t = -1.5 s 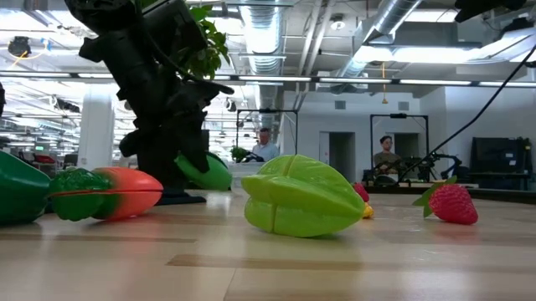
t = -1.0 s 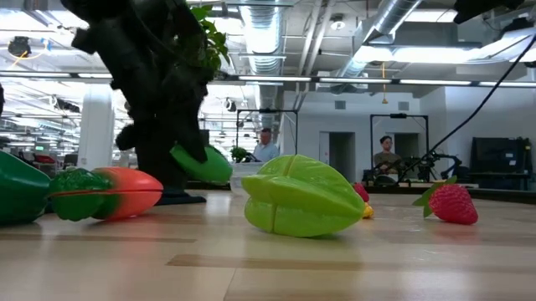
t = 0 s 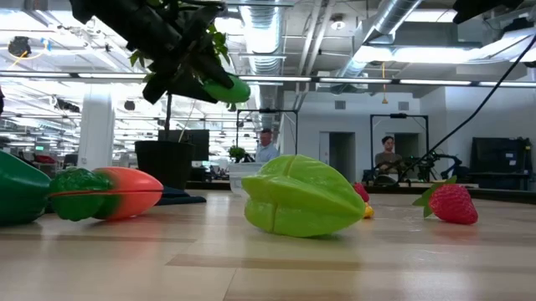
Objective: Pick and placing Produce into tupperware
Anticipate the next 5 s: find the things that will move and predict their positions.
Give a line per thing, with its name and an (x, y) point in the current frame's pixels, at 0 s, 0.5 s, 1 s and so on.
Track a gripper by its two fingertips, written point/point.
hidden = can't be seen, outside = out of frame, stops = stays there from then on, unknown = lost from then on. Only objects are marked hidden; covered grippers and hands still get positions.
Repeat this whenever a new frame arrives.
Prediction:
green toy cucumber: (226, 88) (243, 102) (259, 117) (268, 127) (267, 132) (265, 134) (267, 136) (273, 148) (276, 154) (271, 161) hidden
robot's left gripper: (220, 99)/(232, 86) (235, 103)/(248, 91) (253, 124)/(266, 111) (268, 132)/(280, 121) (259, 142)/(272, 135) (258, 143)/(270, 137) (259, 140)/(271, 134) (268, 158)/(283, 151) (267, 162)/(283, 156) (262, 167)/(280, 161) (273, 163)/(291, 152)

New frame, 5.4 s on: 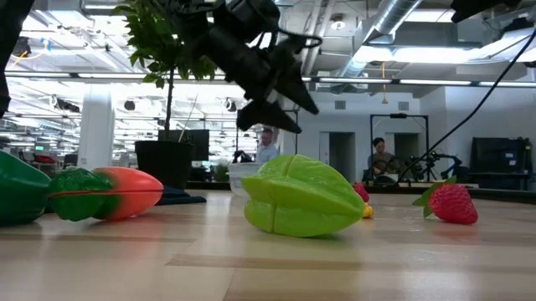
robot's left gripper: (303, 128)/(318, 111) (277, 109)/(287, 89) (174, 114)/(169, 112) (108, 94)/(93, 100) (107, 80)/(101, 88) outside (103, 22)/outside stops
robot's right gripper: (454, 10)/(455, 21) (458, 55)/(458, 63) (448, 86)/(450, 94) (421, 121)/(428, 125) (391, 117)/(399, 123) (390, 117)/(396, 122) (387, 153)/(390, 158) (368, 177)/(373, 180) (360, 177)/(365, 180) (359, 178)/(363, 182) (355, 170)/(358, 175)

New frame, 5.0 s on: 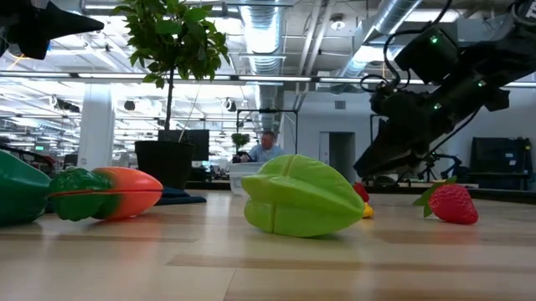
red toy strawberry: (358, 193) (358, 193) (358, 193) (358, 193) (358, 193) (358, 193) (358, 193) (358, 193) (357, 193) (350, 169) (335, 126)
robot's right gripper: (355, 170)/(358, 175) (365, 182)/(369, 186) (362, 181)/(367, 185) (353, 191)/(359, 194) (346, 197)/(352, 199) (347, 198)/(352, 200) (347, 198)/(352, 200) (348, 198)/(352, 200) (348, 198)/(352, 200) (340, 186)/(343, 191) (326, 110)/(326, 121)

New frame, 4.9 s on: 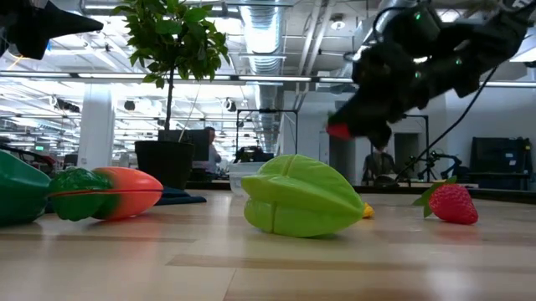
red toy strawberry: (339, 128) (321, 116) (289, 130) (265, 148) (257, 155) hidden hidden hidden hidden hidden hidden
robot's left gripper: (102, 25)/outside (102, 25)/outside (102, 25)/outside (102, 23)/outside (102, 22)/outside (102, 22)/outside (100, 30)/outside (92, 45)/(91, 12) (106, 66)/(110, 43) (112, 85)/(122, 67) (114, 91)/(96, 73)
robot's right gripper: (328, 122)/(329, 133) (312, 101)/(315, 112) (273, 127)/(278, 136) (248, 141)/(253, 149) (247, 151)/(253, 159) (242, 144)/(249, 154) (261, 92)/(265, 103) (330, 61)/(327, 75) (405, 73)/(401, 84) (445, 81)/(440, 94) (451, 86)/(447, 97)

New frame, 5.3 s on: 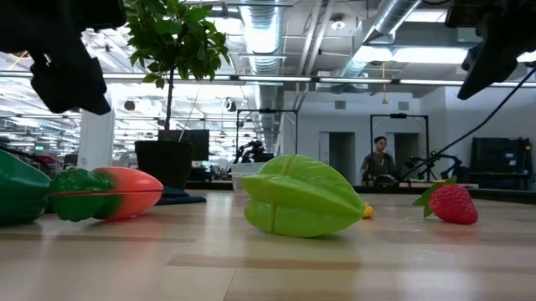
orange toy carrot with green top: (106, 194) (106, 194) (106, 194) (106, 194) (106, 194) (107, 194) (108, 194) (109, 194) (109, 194) (119, 190) (160, 168)
robot's left gripper: (109, 110)/(93, 71) (109, 133)/(126, 96) (119, 150)/(151, 123) (104, 161)/(137, 144) (125, 163)/(158, 147) (126, 187)/(158, 173) (123, 207)/(155, 194) (114, 214)/(141, 202) (117, 219)/(142, 208) (122, 216)/(143, 208) (162, 194)/(185, 181)
robot's right gripper: (469, 88)/(462, 98) (479, 86)/(470, 95) (489, 90)/(480, 95) (492, 70)/(482, 80) (493, 71)/(482, 80) (493, 71)/(482, 80) (493, 71)/(482, 80) (492, 71)/(482, 80) stops

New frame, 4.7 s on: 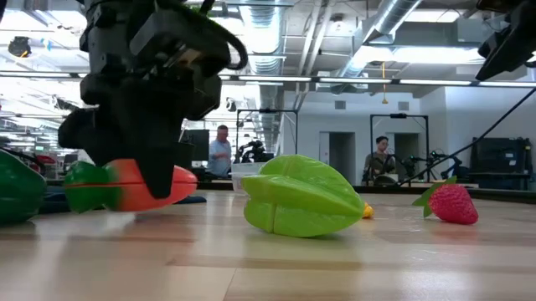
orange toy carrot with green top: (129, 186) (180, 156) (246, 124) (270, 122) (276, 127) (283, 125) (285, 122) (281, 141) (276, 152) (278, 161) hidden
robot's left gripper: (139, 209)/(161, 198) (191, 177)/(216, 162) (254, 141)/(278, 125) (278, 132)/(299, 120) (278, 135)/(297, 127) (284, 132)/(300, 126) (287, 126)/(301, 123) (284, 144)/(297, 144) (278, 154)/(291, 156) (280, 164)/(292, 165) (279, 164)/(295, 164)
robot's right gripper: (490, 72)/(480, 80) (489, 72)/(479, 80) (489, 72)/(480, 80) (489, 72)/(480, 80) (484, 72)/(475, 79) (483, 72)/(475, 79) (478, 71)/(471, 78) stops

